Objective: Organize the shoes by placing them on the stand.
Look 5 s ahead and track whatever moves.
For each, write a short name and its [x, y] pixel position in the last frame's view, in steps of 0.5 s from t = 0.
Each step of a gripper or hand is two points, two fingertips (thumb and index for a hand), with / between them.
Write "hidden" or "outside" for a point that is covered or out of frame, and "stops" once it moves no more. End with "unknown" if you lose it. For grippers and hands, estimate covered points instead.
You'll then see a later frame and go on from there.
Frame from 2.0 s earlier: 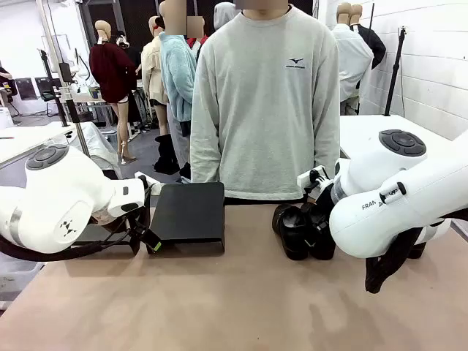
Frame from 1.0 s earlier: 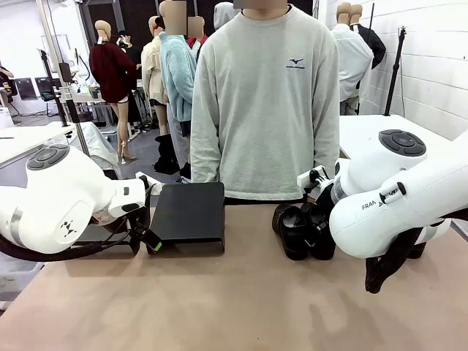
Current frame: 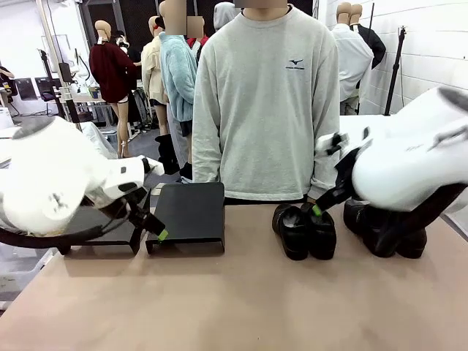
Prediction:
black leather shoe: [290, 231] [290, 231] [290, 231] [289, 230] [287, 226] [284, 215] [269, 166] [269, 148] [274, 152] [270, 151] [270, 145]
hand on the right: [307, 206]/[312, 215] [307, 206]/[312, 215] [300, 201]/[303, 210] [286, 195]/[290, 204] [280, 195]/[290, 205] [276, 185]/[289, 199] [273, 145]/[270, 163] [277, 130]/[267, 149] [283, 133]/[272, 152] [279, 133]/[268, 152] [281, 132]/[268, 151]
robot's left gripper: [162, 237]/[141, 224] [127, 186]/[105, 180] [111, 178]/[90, 176] stops
robot's right gripper: [342, 199]/[317, 211] [387, 183]/[367, 185] [397, 181]/[381, 181] [392, 186]/[375, 185] [395, 185]/[378, 184] [395, 185]/[378, 184] [396, 185]/[378, 185] [397, 183]/[379, 183] [380, 187]/[356, 186] [376, 211]/[351, 214] [378, 215]/[353, 221]

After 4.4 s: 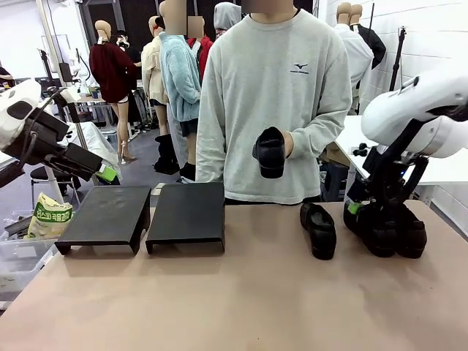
black leather shoe: [270, 152] [270, 146] [270, 140] [271, 134] [274, 134] [277, 134] [275, 133] [273, 132] [273, 133] [276, 137] [276, 137]
black leather shoe: [371, 227] [371, 227] [371, 227] [371, 227] [371, 227] [368, 226] [372, 213] [378, 198] [378, 200] [380, 200] [350, 210]
red-brown shoe brush: hidden hidden hidden [222, 196] [249, 126] [260, 122] [260, 124] [260, 122] [262, 116] [263, 121] [265, 112]
hand on the left: outside outside outside [232, 192]/[222, 200] [253, 117]/[257, 116] [265, 111]/[273, 106] [266, 113]/[275, 108] [265, 111]/[274, 106] [266, 106]/[277, 104] [267, 112]/[277, 109] [265, 103]/[273, 109]
hand on the right: [279, 134]/[268, 153] [280, 132]/[268, 151] [282, 130]/[267, 149] [284, 130]/[262, 144] [286, 131]/[258, 143] [289, 130]/[259, 144] [288, 130]/[257, 143] [286, 129]/[256, 141] [286, 129]/[255, 140] [288, 130]/[258, 143] [289, 130]/[259, 143]
robot's right gripper: [377, 209]/[352, 211] [377, 214]/[352, 220] [376, 222]/[351, 228] [376, 233]/[351, 238] [373, 235]/[352, 239] [366, 237]/[358, 238] [364, 238]/[363, 239] [372, 206]/[371, 207] [377, 209]/[376, 209] [379, 211]/[378, 211] [361, 215]/[359, 215]

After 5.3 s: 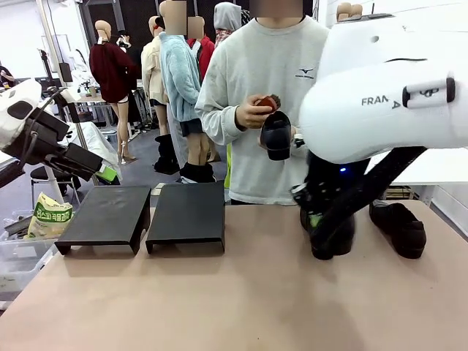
black leather shoe: [328, 219] [289, 246] [251, 273] [253, 283] [253, 295] [253, 300] stops
red-brown shoe brush: [266, 105] hidden hidden [248, 124] [258, 127] [252, 127] [253, 128] [250, 126] [253, 119] [267, 109] [278, 117]
hand on the left: [263, 96]/[271, 109] [261, 102]/[270, 114] [258, 109]/[268, 120] [250, 109]/[257, 126] [255, 115]/[262, 126] [249, 113]/[256, 127] [254, 111]/[257, 127] [249, 113]/[255, 129] [248, 109]/[259, 120] [263, 101]/[275, 103] [273, 108]/[287, 112]
robot's right gripper: [320, 226]/[318, 226] [257, 263]/[255, 262] [238, 286]/[236, 286] [240, 299]/[238, 299] [240, 306]/[238, 306] [248, 303]/[226, 303] [256, 295]/[215, 294] [256, 295]/[215, 293] [258, 289]/[217, 288] [318, 250]/[279, 251] [400, 252]/[364, 260]

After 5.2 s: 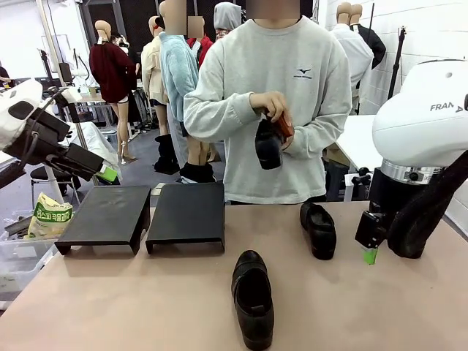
black leather shoe: [269, 144] [268, 144] [265, 145] [279, 147] [270, 142] [273, 146] [275, 142] [273, 134] [277, 127] [273, 128] [276, 124]
red-brown shoe brush: [282, 125] [276, 110] [273, 124] [279, 110] [280, 116] [282, 112] [275, 94] [262, 91] [256, 155] [251, 96] [255, 158]
hand on the left: [276, 115]/[290, 123] [273, 106]/[287, 110] [267, 113]/[283, 118] [276, 105]/[290, 109] [274, 105]/[288, 109] [277, 104]/[289, 106] [274, 84]/[280, 89] [264, 78]/[270, 86] [257, 147]/[260, 157] [249, 86]/[253, 95] [255, 151]/[257, 161]
hand on the right: [284, 135]/[265, 148] [282, 135]/[264, 148] [280, 136]/[262, 148] [291, 134]/[262, 149] [284, 134]/[264, 147] [287, 135]/[261, 150] [290, 134]/[262, 147] [289, 131]/[267, 142] [292, 130]/[265, 137] [289, 130]/[267, 140] [290, 128]/[263, 136]
robot's left gripper: [114, 179]/[93, 177] [173, 222]/[142, 218] [210, 237]/[177, 240] [221, 240]/[186, 247] [240, 284]/[199, 294] [249, 280]/[208, 292] [247, 297]/[206, 308] [252, 314]/[212, 323] [256, 320]/[230, 326] [246, 322]/[239, 324] [241, 324]/[239, 324]

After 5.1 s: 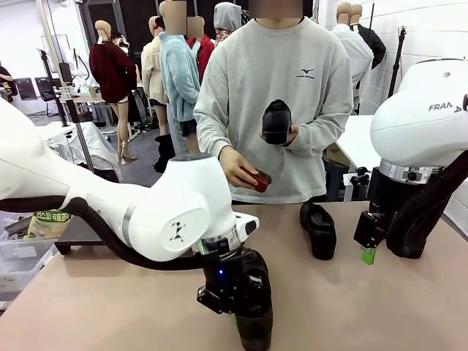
black leather shoe: [276, 123] [278, 140] [280, 138] [281, 137] [277, 138] [278, 139] [282, 140] [277, 135] [279, 139] [278, 137] [280, 145]
black leather shoe: [252, 300] [218, 252] [175, 218] [142, 192] [106, 176] [55, 165] [54, 186] [62, 191] [69, 207] [77, 201] [78, 203]
red-brown shoe brush: [256, 178] [248, 74] [255, 129] [263, 178] [272, 175] [273, 171] [284, 177] [235, 154] [282, 176] [231, 158] [255, 170]
hand on the left: [257, 173]/[258, 184] [244, 62]/[247, 72] [251, 124]/[257, 133] [257, 178]/[268, 186] [264, 179]/[273, 187] [265, 175]/[275, 182] [277, 181]/[285, 188] [223, 156]/[247, 156] [276, 181]/[284, 187] [221, 161]/[244, 161] [245, 170]/[254, 182]
hand on the right: [291, 128]/[262, 135] [292, 132]/[263, 143] [294, 132]/[264, 142] [295, 132]/[265, 141] [293, 132]/[264, 141] [294, 133]/[265, 142] [296, 133]/[265, 144] [294, 131]/[268, 141] [295, 132]/[265, 143] [294, 132]/[268, 143] [295, 135]/[265, 147]
robot's left gripper: [241, 323]/[239, 324] [206, 277]/[204, 278] [126, 210]/[125, 210] [123, 213]/[121, 213] [96, 188]/[94, 188] [32, 195]/[31, 195] [34, 205]/[32, 206] [43, 211]/[41, 211] [48, 224]/[47, 224] [59, 220]/[57, 220] [61, 222]/[60, 222]

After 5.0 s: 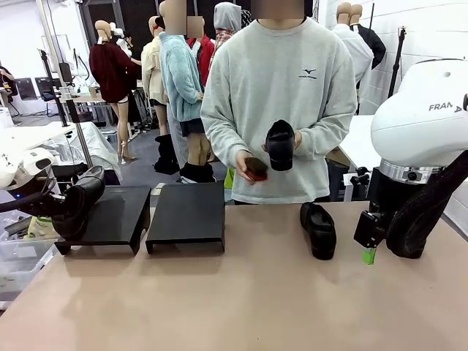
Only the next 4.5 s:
black leather shoe: [280, 145] [279, 145] [279, 150] [280, 171] [277, 198] [275, 221] [276, 226] [276, 229] stops
red-brown shoe brush: [255, 170] [255, 179] [254, 180] [253, 185] [252, 187] stops
hand on the left: [245, 170]/[254, 182] [246, 178]/[250, 190] [245, 180]/[248, 191] [244, 184]/[247, 194] [244, 185]/[246, 196] stops
hand on the right: [295, 135]/[265, 147] [293, 136]/[263, 148] [291, 133]/[266, 151] [285, 146]/[282, 165] [278, 173]/[286, 189] [273, 196]/[290, 210] [272, 203]/[289, 215] [273, 201]/[286, 211] [283, 194]/[280, 202] [310, 202]/[314, 211]
robot's left gripper: [61, 222]/[60, 222] [61, 222]/[60, 222] [66, 217]/[54, 219] [71, 202]/[46, 205] [67, 199]/[37, 203] [72, 198]/[42, 202] [71, 198]/[41, 202] [79, 192]/[50, 193] [96, 206]/[70, 208] [124, 243]/[100, 245]

